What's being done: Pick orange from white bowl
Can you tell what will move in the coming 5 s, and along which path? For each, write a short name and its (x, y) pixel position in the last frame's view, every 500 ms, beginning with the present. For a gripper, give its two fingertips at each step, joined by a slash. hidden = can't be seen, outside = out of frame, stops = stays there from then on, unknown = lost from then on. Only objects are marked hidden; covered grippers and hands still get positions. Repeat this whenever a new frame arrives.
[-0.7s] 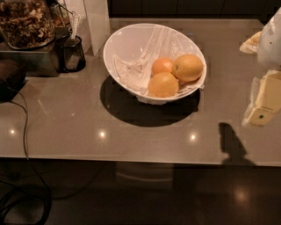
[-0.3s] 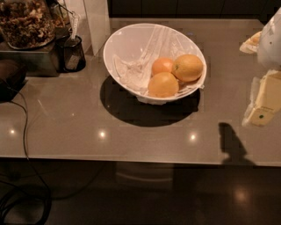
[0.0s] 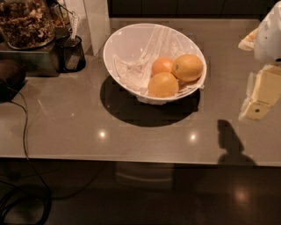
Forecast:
robot gripper: (241, 118)/(239, 47) (214, 96)/(211, 38) (203, 88)/(202, 35) (201, 87)/(202, 35) (201, 86)/(204, 37) (199, 85)/(201, 41) (197, 83)/(200, 45) (196, 82)/(199, 48) (195, 82)/(197, 46) (194, 83)/(195, 45) (194, 83)/(195, 49)

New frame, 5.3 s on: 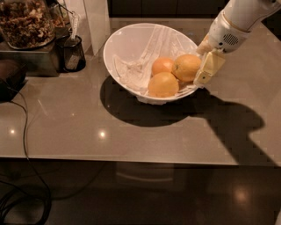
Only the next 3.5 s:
large orange: (187, 68) (190, 67) (191, 67) (190, 68) (188, 71) (187, 73) (190, 66) (195, 55)
yellowish orange: (163, 86) (169, 87) (170, 88) (170, 88) (165, 89) stops
robot gripper: (195, 85)/(197, 51) (193, 85)/(196, 50) (189, 85)/(193, 51) (185, 86)/(189, 53) (182, 90)/(184, 58) (182, 89)/(184, 59) (185, 83)/(185, 53) (190, 74)/(186, 43)

